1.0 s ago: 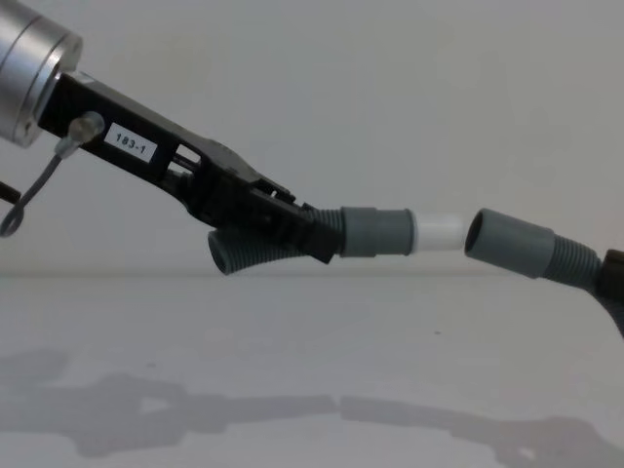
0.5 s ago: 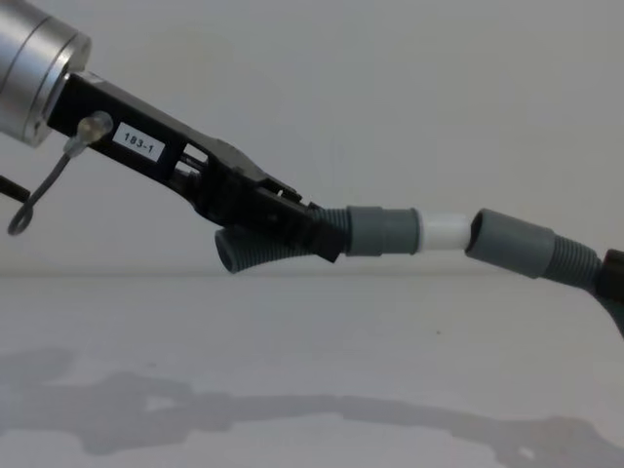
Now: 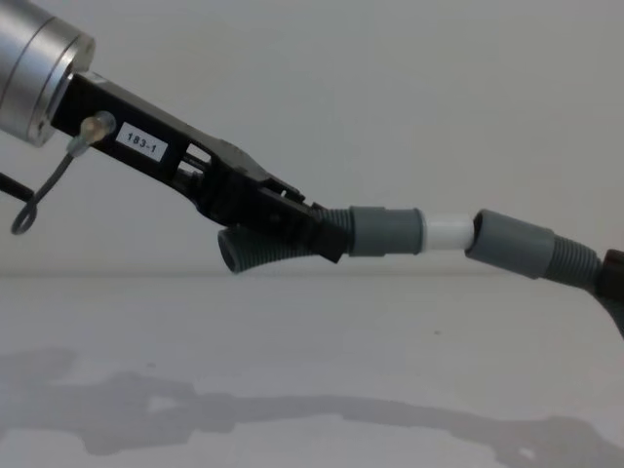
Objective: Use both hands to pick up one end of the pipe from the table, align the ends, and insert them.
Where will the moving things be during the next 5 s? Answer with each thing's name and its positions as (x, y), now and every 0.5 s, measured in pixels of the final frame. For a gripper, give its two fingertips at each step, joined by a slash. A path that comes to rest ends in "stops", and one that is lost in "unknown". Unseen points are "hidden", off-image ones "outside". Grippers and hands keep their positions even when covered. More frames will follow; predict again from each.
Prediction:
gray hose with white connector: (341, 236) (342, 239) (342, 241) (345, 242) (352, 240) (356, 241) (347, 253) (341, 252) (345, 248) (342, 248) (333, 251)
gray hose with wide socket: (556, 261) (556, 262) (556, 264) (557, 265) (560, 265) (562, 269) (564, 277) (573, 271) (577, 272) (569, 281) (563, 288)
left gripper: (342, 249)/(335, 226) (342, 251)/(336, 229) (341, 254)/(336, 231) (344, 255)/(339, 232) (351, 254)/(345, 231) (353, 255)/(348, 232) (340, 267)/(337, 242) (331, 263)/(329, 239) (334, 259)/(331, 235) (330, 258)/(327, 234) (322, 261)/(320, 237)
right gripper: (597, 284)/(605, 262) (597, 284)/(605, 262) (597, 284)/(605, 262) (600, 286)/(607, 264) (605, 291)/(613, 268) (610, 297)/(618, 273) (615, 303)/(621, 279) (621, 302)/(622, 278) (622, 304)/(622, 280) (621, 310)/(622, 285) (610, 312)/(618, 288)

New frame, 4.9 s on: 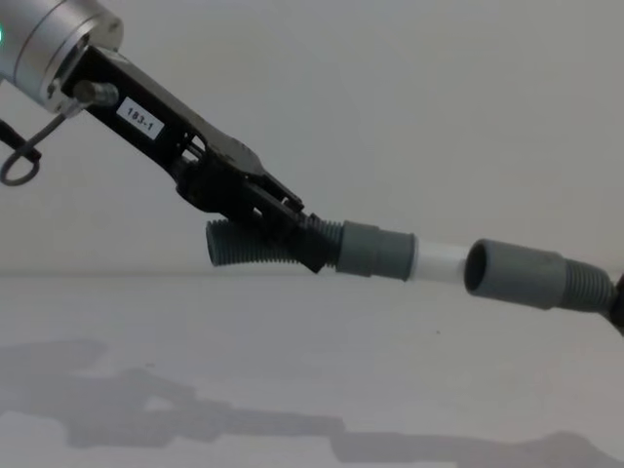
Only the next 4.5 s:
gray hose with white connector: (335, 250) (326, 254) (322, 257) (327, 257) (332, 255) (334, 256) (341, 258) (349, 260) (354, 262) (356, 262)
gray hose with wide socket: (564, 287) (561, 291) (559, 294) (557, 296) (553, 295) (548, 293) (549, 293) stops
left gripper: (324, 260)/(322, 236) (315, 265)/(313, 239) (312, 267)/(309, 241) (316, 266)/(314, 240) (320, 265)/(318, 239) (322, 266)/(320, 240) (330, 268)/(327, 243) (337, 271)/(334, 246) (342, 273)/(339, 247) (344, 273)/(341, 248)
right gripper: (611, 312)/(619, 288) (607, 314)/(615, 289) (603, 316)/(611, 291) (600, 318)/(608, 293) (594, 316)/(602, 291) (588, 315)/(596, 289) (591, 314)/(600, 289) (595, 313)/(603, 288) (599, 312)/(606, 287) (601, 312)/(608, 287)

